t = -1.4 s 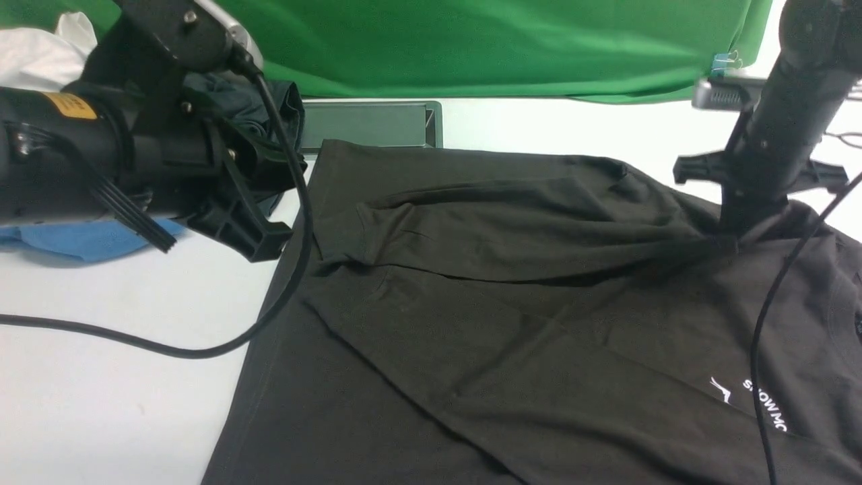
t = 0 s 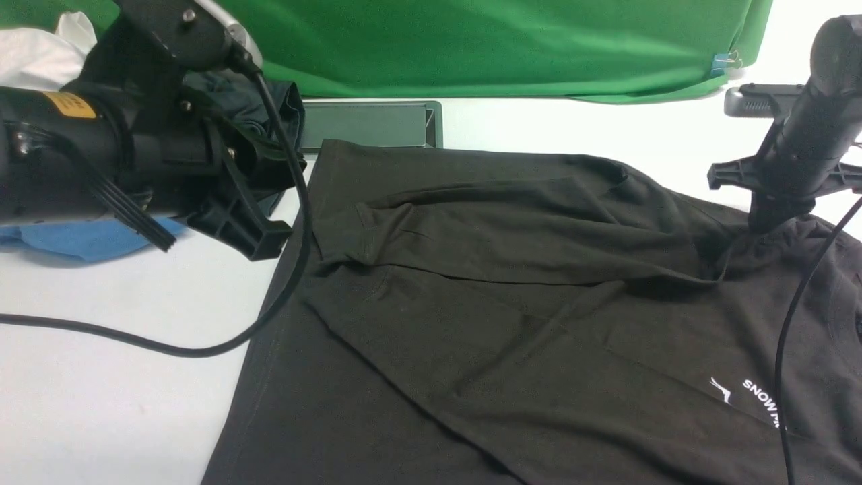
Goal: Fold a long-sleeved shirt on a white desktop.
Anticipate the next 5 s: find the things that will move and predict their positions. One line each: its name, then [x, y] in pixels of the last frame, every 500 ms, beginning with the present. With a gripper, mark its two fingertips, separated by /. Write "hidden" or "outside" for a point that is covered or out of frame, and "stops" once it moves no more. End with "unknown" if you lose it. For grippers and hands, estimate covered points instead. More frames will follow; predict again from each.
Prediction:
dark gray long-sleeved shirt: [572, 353] [571, 356] [569, 360] [567, 363] [566, 367] [564, 370] [562, 374] [561, 377] [559, 381] [559, 381] [560, 388]
robot's left gripper: [292, 164]/[294, 166] [291, 165]/[294, 167] [331, 308]/[332, 311] [326, 481]/outside outside outside outside outside outside outside outside
robot's right gripper: [753, 226]/[758, 227] [788, 232]/[791, 233] [779, 208]/[783, 208] [747, 299]/[753, 295] [753, 338]/[760, 332] [752, 338]/[762, 331] [776, 371]/[795, 353] outside outside outside outside

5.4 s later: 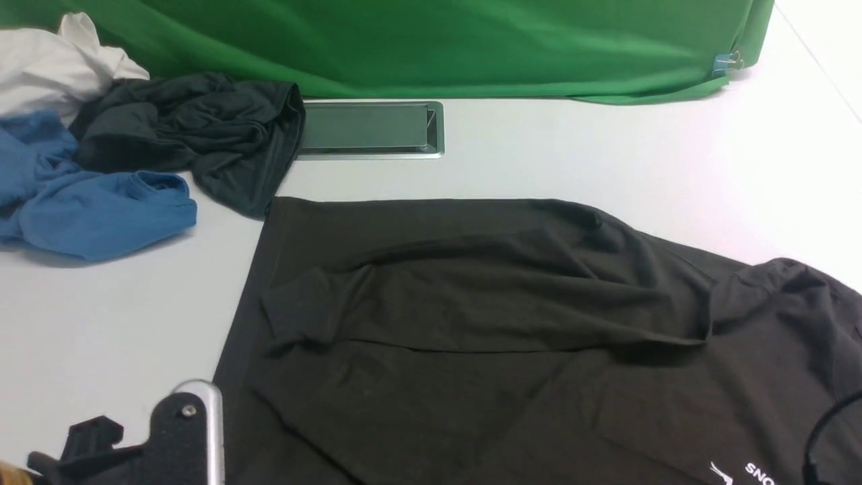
dark gray long-sleeved shirt: [563, 415] [555, 376] [546, 341] [541, 309] [539, 288] [534, 277] [535, 274] stops
robot's left gripper: outside [232, 425]/[233, 429] [244, 315]/[246, 318] [256, 202]/[258, 204] [284, 197]/[286, 199] [297, 149]/[299, 152] [286, 147]/[299, 166] [287, 139]/[294, 145] [313, 154]/[315, 155] [282, 334]/[284, 336] [285, 323]/[287, 325]
robot's right gripper: outside [858, 463]/[858, 455] [815, 304]/[817, 299] [816, 249]/[819, 244] [807, 243]/[829, 226] [733, 194]/[751, 186] [619, 269]/[621, 268] [605, 241]/[608, 240] [597, 144]/[601, 143] [813, 194]/[826, 193] [841, 279]/outside

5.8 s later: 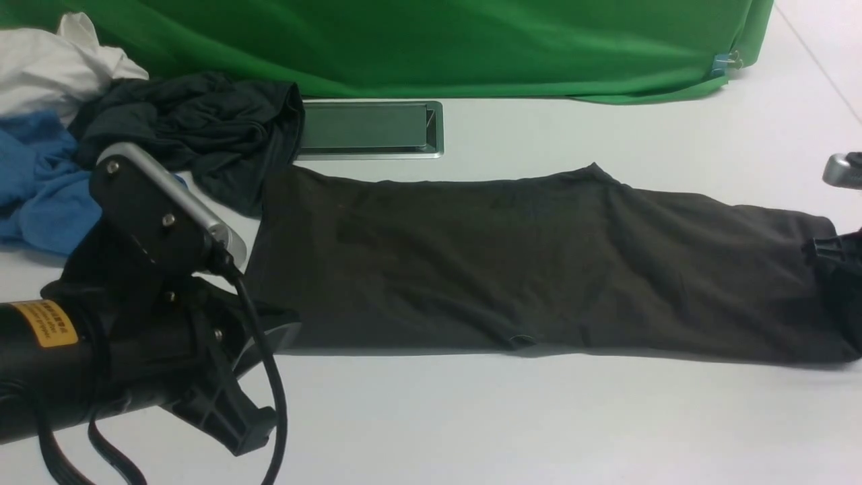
dark gray long-sleeved shirt: [536, 269] [646, 280] [636, 280] [581, 263] [543, 262] [517, 273] [501, 279] stops
robot's left gripper: [287, 324]/[289, 325] [281, 332]/[283, 334] [281, 332]/[283, 334] [280, 330]/[282, 332] [281, 311]/[282, 313] [281, 309]/[282, 311] [283, 309]/[285, 311] [283, 303]/[285, 305] [284, 298]/[286, 300] [281, 278]/[282, 280] [280, 283]/[281, 285]
robot's right gripper: [829, 302]/[838, 304] outside outside [711, 47]/[721, 49] [445, 123]/[453, 123] [387, 196]/[400, 197] [363, 163]/[403, 167] [607, 107]/[612, 105] [701, 179]/[710, 178] [524, 226]/[542, 222] [484, 296]/[490, 291]

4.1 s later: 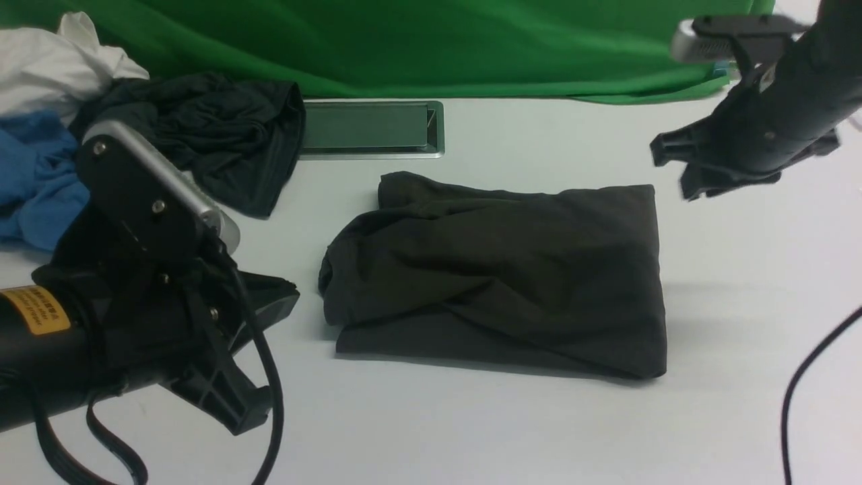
robot's left gripper: [284, 296]/[286, 298] [280, 278]/[281, 280] [280, 284]/[281, 286] [281, 291]/[283, 293] [286, 303]/[288, 305] [286, 297]/[288, 299] [256, 242]/[258, 244] [88, 313]/[91, 316] [96, 373]/[99, 375] stops
robot's right gripper: [681, 187]/[701, 187] [506, 226]/[522, 218] [474, 305]/[480, 300] [473, 343]/[480, 337] [485, 279]/[496, 270] [610, 215]/[657, 222] [600, 210]/[628, 213] [659, 145]/[687, 143] [830, 235]/[856, 234] outside outside

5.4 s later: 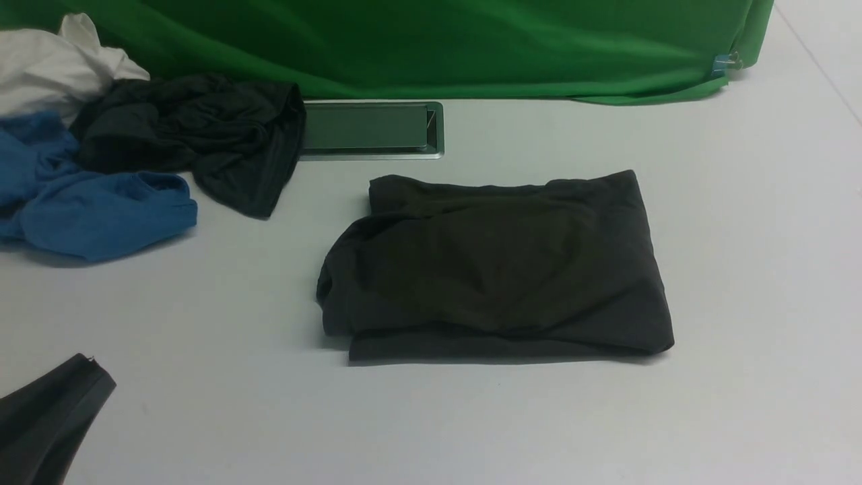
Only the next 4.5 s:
robot's left gripper: [95, 373]/[98, 375] [95, 373]/[98, 375] [95, 373]/[98, 375] [95, 373]/[98, 375] [54, 347]/[58, 349] [51, 404]/[55, 404] stops

